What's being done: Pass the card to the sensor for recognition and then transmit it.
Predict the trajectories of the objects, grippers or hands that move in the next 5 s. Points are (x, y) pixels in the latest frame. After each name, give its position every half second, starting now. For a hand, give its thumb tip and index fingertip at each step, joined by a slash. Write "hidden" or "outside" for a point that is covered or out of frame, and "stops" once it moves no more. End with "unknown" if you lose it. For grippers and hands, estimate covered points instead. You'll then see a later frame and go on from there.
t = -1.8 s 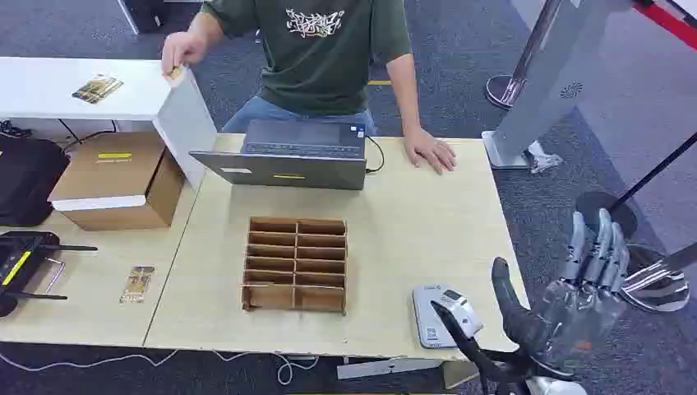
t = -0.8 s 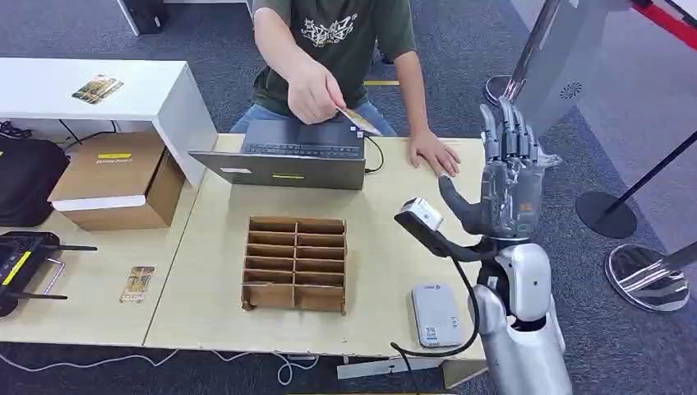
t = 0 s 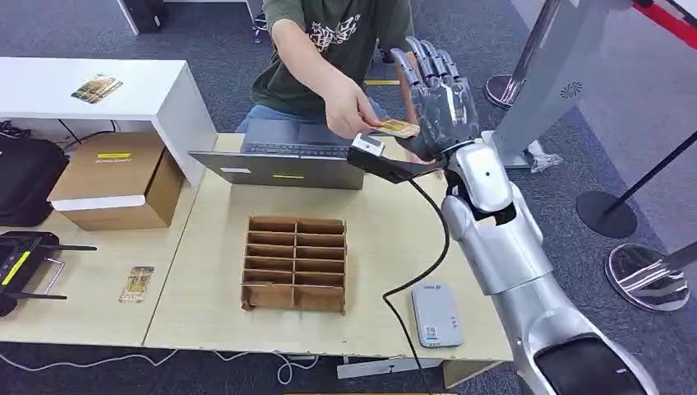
gold printed card: (396, 129) (388, 131) (401, 136) (409, 128) (418, 123) (427, 125) (434, 135) (451, 143) (463, 178) (468, 216) (467, 249)
robot hand: (397, 137)/(393, 49) (391, 142)/(383, 61) (409, 148)/(408, 72) (424, 134)/(427, 97) (436, 126)/(441, 112) (442, 127)/(447, 113) (451, 135)/(456, 122) (470, 144)/(474, 131) (481, 179)/(486, 167) (485, 218)/(492, 207) (485, 252)/(491, 241)
human hand on the left: (380, 123)/(372, 130) (371, 124)/(364, 131) (384, 129)/(378, 134) (392, 123)/(386, 128) (388, 109)/(385, 116) (369, 84)/(369, 95) (224, 24)/(218, 40) (158, 39)/(169, 52) (149, 44)/(164, 56) stops

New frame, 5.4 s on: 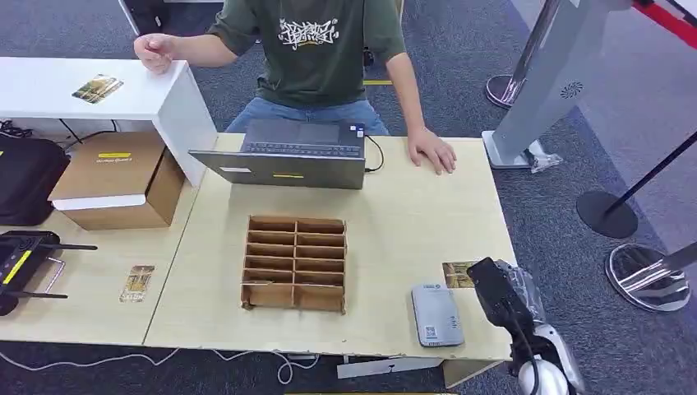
gold printed card: (464, 274) (468, 294) (466, 306) (469, 306) (479, 284) (497, 260) (525, 236) (508, 211) (461, 183) (415, 156) (381, 136)
robot hand: (482, 277)/(489, 266) (486, 296)/(492, 285) (484, 309)/(490, 299) (487, 309)/(494, 299) (498, 288)/(505, 278) (517, 267)/(526, 257) (540, 247)/(553, 240) (519, 223)/(532, 216) (470, 193)/(478, 185) (421, 164)/(424, 153) (388, 143)/(388, 130)
human hand on the left: (148, 45)/(162, 57) (148, 45)/(162, 57) (148, 45)/(162, 57) (148, 45)/(162, 56) (148, 45)/(162, 56) (180, 40)/(184, 53) (265, 54)/(261, 68) (316, 70)/(312, 86) (331, 78)/(327, 98) (347, 85)/(341, 109) (345, 88)/(343, 113)

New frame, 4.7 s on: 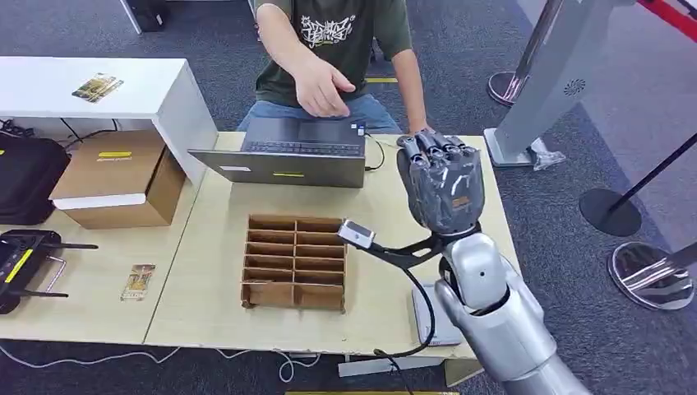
gold printed card: (396, 145) (370, 129) (344, 113) (306, 91) (265, 67) (224, 43) (149, 75) stops
robot hand: (401, 153)/(403, 141) (380, 136)/(379, 123) (359, 120)/(354, 106) (355, 119)/(350, 88) (355, 122)/(350, 70) (355, 125)/(350, 52) (361, 127)/(359, 50) (374, 150)/(379, 76) (402, 200)/(417, 135) (420, 246)/(446, 185) (424, 276)/(453, 215)
human hand on the left: (353, 88)/(347, 113) (340, 88)/(339, 113) (328, 88)/(332, 113) (294, 71)/(299, 93) (254, 50)/(259, 68) (215, 28)/(220, 43) (179, 67)/(171, 70) (295, 89)/(284, 98) (245, 65)/(228, 71) (168, 45)/(179, 56) (167, 44)/(180, 56)

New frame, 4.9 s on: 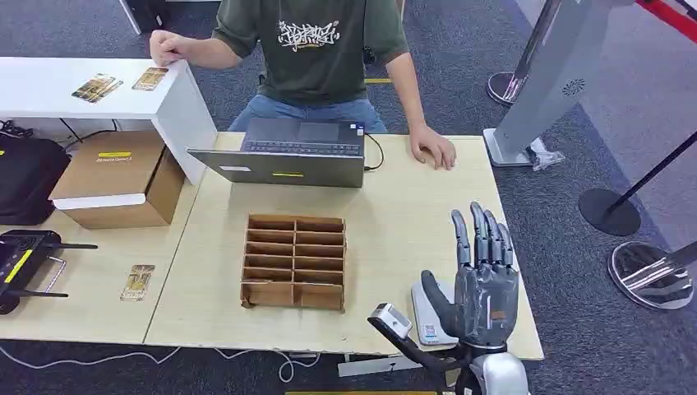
robot hand: (426, 272)/(455, 212) (416, 291)/(445, 229) (402, 309)/(429, 244) (388, 319)/(409, 255) (366, 330)/(377, 268) (345, 342)/(341, 281) (338, 341)/(326, 283) (331, 330)/(320, 271) (323, 316)/(315, 256) (315, 303)/(309, 242) (316, 297)/(306, 243)

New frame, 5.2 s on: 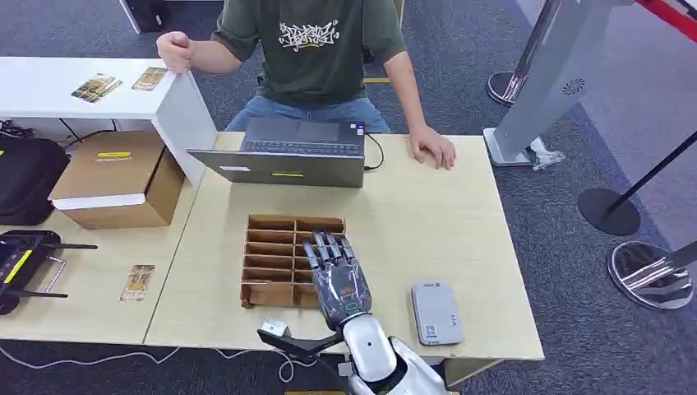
robot hand: (317, 296)/(305, 244) (317, 299)/(302, 247) (322, 296)/(309, 247) (326, 299)/(313, 252) (327, 299)/(314, 253) (328, 298)/(315, 250) (328, 297)/(315, 249) (329, 295)/(317, 245) (332, 292)/(319, 241) stops

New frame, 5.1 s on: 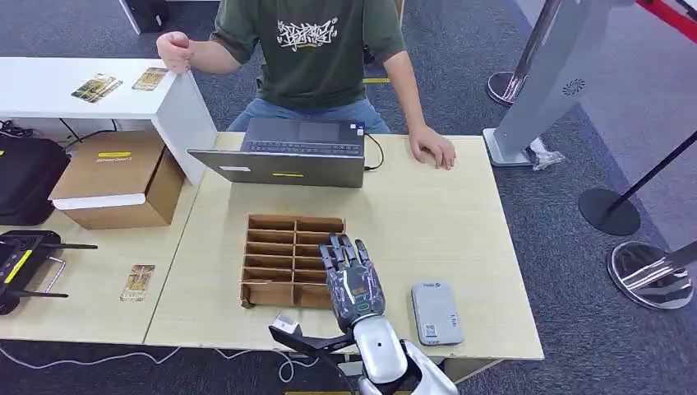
robot hand: (334, 292)/(322, 245) (334, 289)/(326, 257) (333, 286)/(330, 271) (335, 285)/(332, 266) (337, 285)/(331, 252) (336, 287)/(326, 239) (334, 288)/(321, 239) (330, 290)/(317, 243) (326, 291)/(313, 247) (326, 289)/(317, 255) (327, 286)/(322, 264)

